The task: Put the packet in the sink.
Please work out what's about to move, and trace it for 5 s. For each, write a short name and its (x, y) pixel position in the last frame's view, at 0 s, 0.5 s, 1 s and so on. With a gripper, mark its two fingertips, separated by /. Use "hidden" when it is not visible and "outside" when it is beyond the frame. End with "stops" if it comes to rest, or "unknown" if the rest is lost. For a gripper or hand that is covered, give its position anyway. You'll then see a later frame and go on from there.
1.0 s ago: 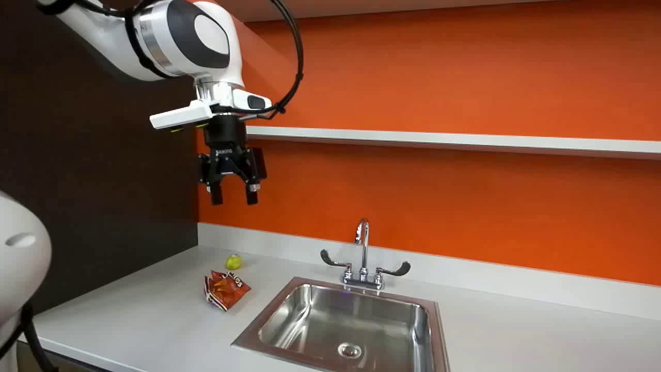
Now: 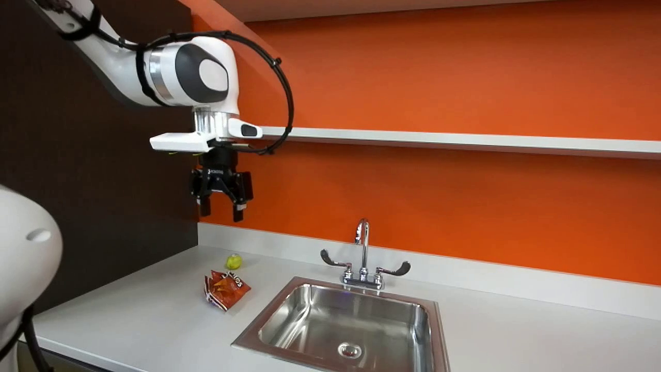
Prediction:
orange snack packet: (226, 289) (226, 289) (226, 289) (226, 289) (226, 289) (226, 289) (226, 290) (227, 292) (229, 294) (239, 281) (251, 262)
gripper: (240, 221)/(208, 216) (229, 244)/(200, 238) (238, 254)/(211, 249) (245, 268)/(221, 262) (241, 281)/(217, 275) (241, 285)/(217, 279) (243, 287)/(220, 281) (237, 291)/(225, 288) (229, 294)/(229, 294) (235, 281)/(235, 281) (249, 258)/(249, 258)

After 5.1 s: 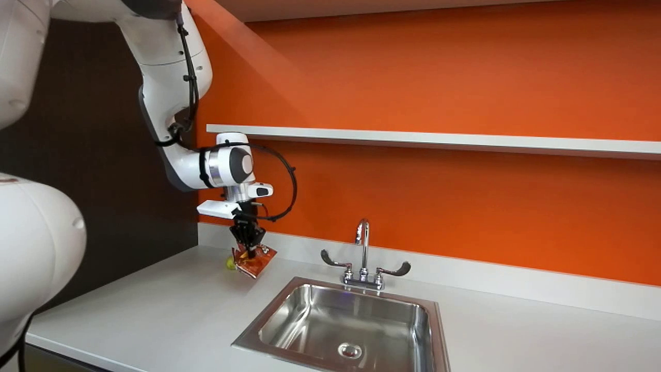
orange snack packet: (253, 259) (300, 265) (332, 278) (339, 302) (347, 327) (339, 340) (332, 346) stops
gripper: (252, 257)/(252, 257) (296, 260)/(296, 260) (339, 272)/(339, 272) (351, 303)/(351, 303) (346, 324)/(346, 324) (336, 339)/(335, 338) (327, 346)/(326, 346) (325, 352)/(319, 348) (328, 337)/(312, 328) (318, 311)/(298, 303) (295, 301)/(271, 293)

